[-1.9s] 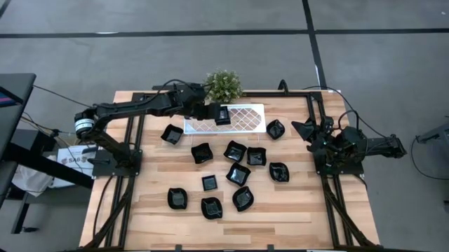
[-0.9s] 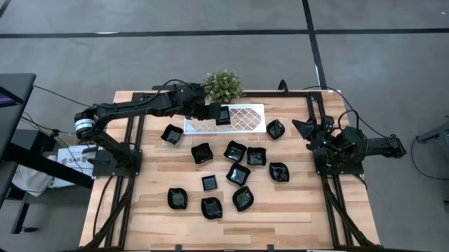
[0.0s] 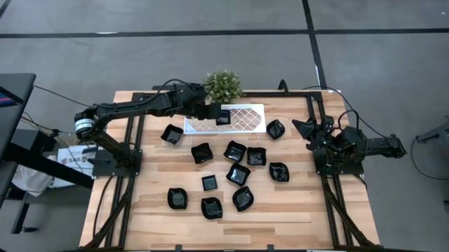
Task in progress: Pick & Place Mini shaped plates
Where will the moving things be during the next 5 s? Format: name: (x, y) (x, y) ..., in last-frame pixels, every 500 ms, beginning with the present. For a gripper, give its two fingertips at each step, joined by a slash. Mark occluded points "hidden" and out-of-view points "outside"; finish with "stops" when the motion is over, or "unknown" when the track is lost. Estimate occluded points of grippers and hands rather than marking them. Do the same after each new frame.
robot's left gripper: (216, 115)/(218, 115) (216, 116)/(218, 116) (212, 112)/(214, 112) (216, 128)/(218, 129) (216, 151)/(217, 152) (204, 176)/(206, 177) (198, 184)/(201, 184) (198, 178)/(201, 177) (199, 178)/(203, 176) (201, 183)/(206, 182) (200, 184)/(205, 183)

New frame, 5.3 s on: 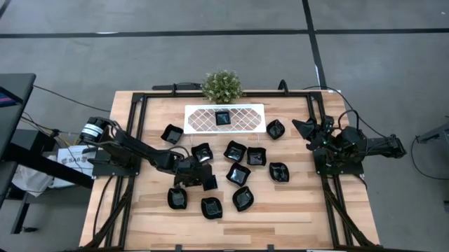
small black square plate: (210, 183) (210, 183) (210, 183) (211, 180) (211, 167) (208, 137) (215, 113) (223, 107) (222, 112) stops
robot's left gripper: (201, 185)/(206, 183) (203, 187)/(208, 186) (204, 186)/(205, 186) (206, 185)/(206, 185) (207, 176)/(208, 176) (206, 140)/(206, 140) (211, 113)/(211, 113) (222, 109)/(222, 109) (218, 117)/(218, 117) stops

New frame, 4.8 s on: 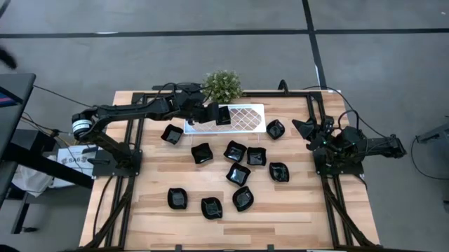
robot's left gripper: (218, 119)/(218, 119) (218, 119)/(218, 119) (217, 118)/(218, 117) (215, 116)/(218, 115) (212, 114)/(215, 113) (208, 113)/(211, 113) (210, 116)/(211, 116) (212, 118)/(212, 118) (214, 117)/(214, 117) (215, 120)/(215, 120) (215, 121)/(216, 121)

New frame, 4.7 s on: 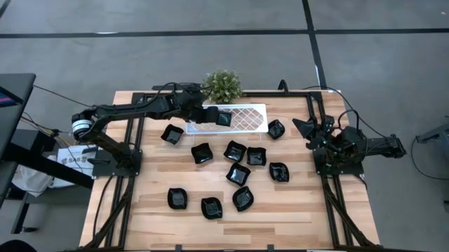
small black square plate: (224, 119) (224, 119) (222, 120) (214, 120) (214, 120) (214, 120) (214, 120) (216, 120) (219, 121) stops
small black square plate: (224, 118) (224, 119) (222, 119) (214, 119) (214, 119) (214, 119) (214, 119) (216, 119) (219, 120) stops
white lattice rack: (227, 119) (227, 119) (225, 119) (215, 120) (215, 120) (215, 120) (215, 120) (218, 120) (221, 120) stops
robot's left gripper: (215, 120)/(215, 120) (216, 122)/(216, 121) (216, 122)/(216, 122) (203, 117)/(203, 117) (182, 109)/(182, 109) (170, 109)/(170, 109) (175, 114)/(175, 114) (179, 115)/(179, 115) stops

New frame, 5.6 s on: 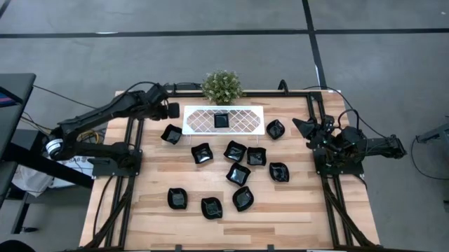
black wavy-edged plate: (171, 134) (171, 134) (171, 134) (171, 134) (171, 134) (171, 134) (169, 135) (164, 133) (161, 128) (174, 117) (187, 106)
robot's left gripper: (167, 115)/(167, 115) (159, 130)/(161, 130) (159, 127)/(164, 126) (162, 130)/(167, 130) (163, 133)/(169, 133) (165, 133)/(168, 133) (166, 133)/(166, 133) (156, 134)/(157, 134) (150, 127)/(151, 127) (155, 109)/(155, 109) (181, 104)/(181, 104)

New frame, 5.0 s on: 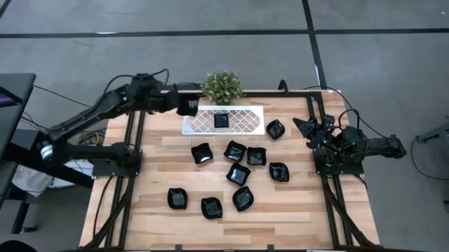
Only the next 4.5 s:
black wavy-edged plate: (187, 106) (195, 110) (198, 115) (197, 117) (198, 118) stops
robot's left gripper: (181, 104)/(181, 104) (191, 111)/(191, 111) (190, 113)/(190, 113) (189, 117)/(189, 117) (191, 118)/(191, 118) (192, 118)/(192, 118) (191, 117)/(193, 117) (180, 106)/(182, 105) (186, 137)/(187, 136) (193, 162)/(196, 161)

